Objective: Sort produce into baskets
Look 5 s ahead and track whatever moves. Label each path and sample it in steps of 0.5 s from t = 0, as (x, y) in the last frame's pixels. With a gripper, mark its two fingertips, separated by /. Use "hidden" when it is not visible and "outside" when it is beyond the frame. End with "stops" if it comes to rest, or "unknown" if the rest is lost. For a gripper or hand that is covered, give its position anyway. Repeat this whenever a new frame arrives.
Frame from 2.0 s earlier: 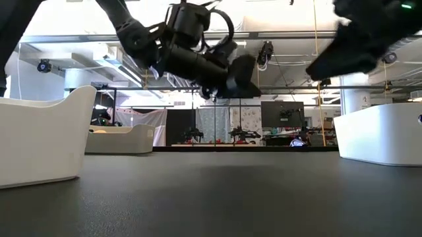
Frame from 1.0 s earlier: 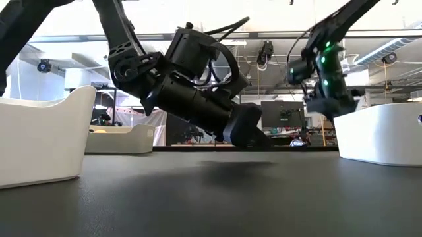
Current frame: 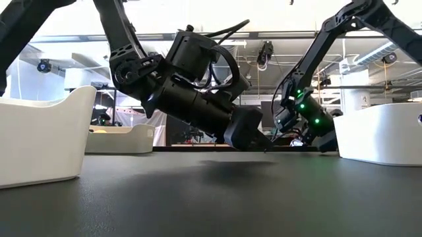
purple eggplant: hidden hidden hidden hidden (340, 153) (341, 153) (340, 153) (339, 153) (332, 153) (315, 154) (298, 154)
right gripper: (348, 149)/(357, 147) (342, 144)/(351, 140) (336, 136)/(346, 132) (338, 142)/(346, 140) (340, 149)/(347, 147) (342, 150)/(348, 147) (337, 150)/(344, 148) (324, 151)/(330, 148) (313, 151)/(318, 149) (310, 152)/(315, 149) (307, 152)/(311, 150)

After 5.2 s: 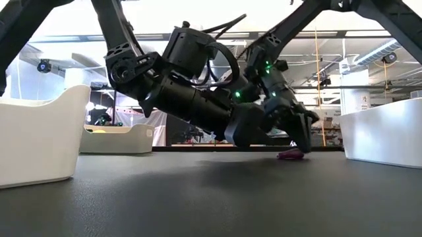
right gripper: (305, 153)/(310, 151) (311, 136)/(315, 134) (337, 139)/(343, 135) (346, 143)/(352, 140) (348, 147)/(356, 144) (346, 150)/(353, 147) (333, 148)/(338, 146) (331, 140)/(336, 137) (335, 144)/(340, 141) (353, 146)/(358, 143) (360, 150)/(366, 148)

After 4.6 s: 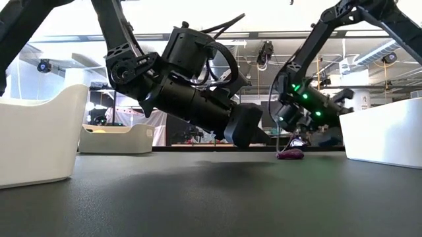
purple sweet potato: hidden hidden hidden hidden hidden (312, 151) (304, 151) (295, 151) (295, 151) (267, 151) (267, 151)
left gripper: (271, 141)/(267, 140) (272, 140)/(268, 139) (272, 139)/(268, 138) (272, 139)/(268, 138) (272, 138)/(268, 138) (272, 138)/(269, 137) (273, 137)/(269, 136) (273, 137)/(269, 136) (273, 137)/(269, 136) (268, 130)/(263, 130) (256, 96)/(249, 102)
right gripper: (358, 146)/(364, 143) (361, 151)/(367, 149) (340, 155)/(345, 152) (331, 155)/(337, 152) (322, 155)/(328, 153) (316, 155)/(322, 153) (316, 155)/(321, 153) (303, 154)/(307, 153) (306, 149)/(311, 147) (284, 145)/(289, 143) (237, 89)/(243, 90)

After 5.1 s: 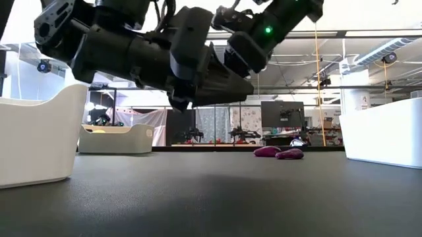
purple eggplant: (289, 154) (289, 154) (289, 154) (289, 154) (292, 154) (297, 155) hidden hidden (293, 124) hidden hidden
left gripper: (254, 90)/(247, 96) (288, 78)/(278, 84) (276, 107)/(271, 107) (301, 141)/(294, 140) (309, 148)/(293, 147) (320, 144)/(281, 144) (314, 155)/(290, 154) (306, 143)/(290, 141) (298, 130)/(291, 128) outside outside
right gripper: (228, 78)/(233, 80) (262, 74)/(268, 78) (313, 39)/(338, 55) (316, 51)/(344, 62) (315, 64)/(337, 68) (313, 73)/(316, 75) (312, 76)/(316, 78) (309, 91)/(313, 94) (305, 107)/(309, 109) (266, 122)/(271, 125) (239, 145)/(244, 149)

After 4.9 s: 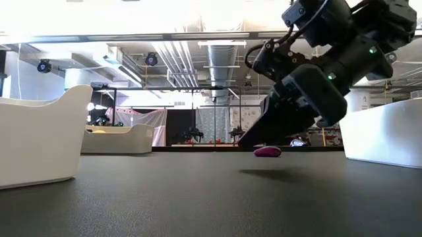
left gripper: outside (46, 28)/(41, 27) (117, 30)/(112, 29) (192, 60)/(179, 61) (254, 95)/(238, 97) (265, 141)/(256, 138) (267, 148)/(257, 144) (271, 155)/(261, 152) outside outside outside
right gripper: (237, 143)/(242, 146) (247, 154)/(252, 159) (259, 143)/(265, 147) (293, 119)/(299, 124) (325, 95)/(331, 101) (345, 73)/(351, 79) (344, 73)/(350, 79) (344, 73)/(350, 79) (345, 79)/(351, 85) (346, 87)/(352, 93) (347, 94)/(353, 101)

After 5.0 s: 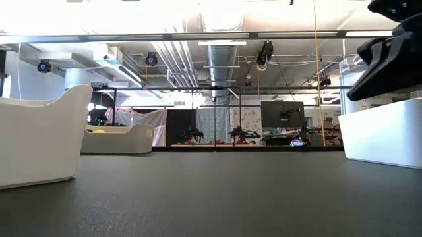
white plastic basket: (394, 134) (394, 134) (394, 134) (393, 134) (386, 131) (368, 134) (364, 134) stops
beige mushroom: hidden hidden hidden hidden hidden hidden hidden hidden hidden (203, 72) (259, 143)
left gripper: outside outside outside (123, 71)/(117, 71) (63, 105)/(56, 105) (50, 133)/(32, 133) (35, 146)/(17, 145) (83, 128)/(66, 127) (147, 102)/(131, 104) (211, 76)/(195, 80) (270, 155)/(257, 152)
right gripper: (347, 94)/(353, 101) (336, 90)/(342, 97) (334, 92)/(340, 98) (335, 94)/(341, 101) (336, 129)/(342, 137) (312, 74)/(317, 78) (297, 45)/(301, 50) (300, 45)/(305, 50) (308, 50)/(314, 56) (316, 56)/(322, 62) (326, 85)/(332, 90)

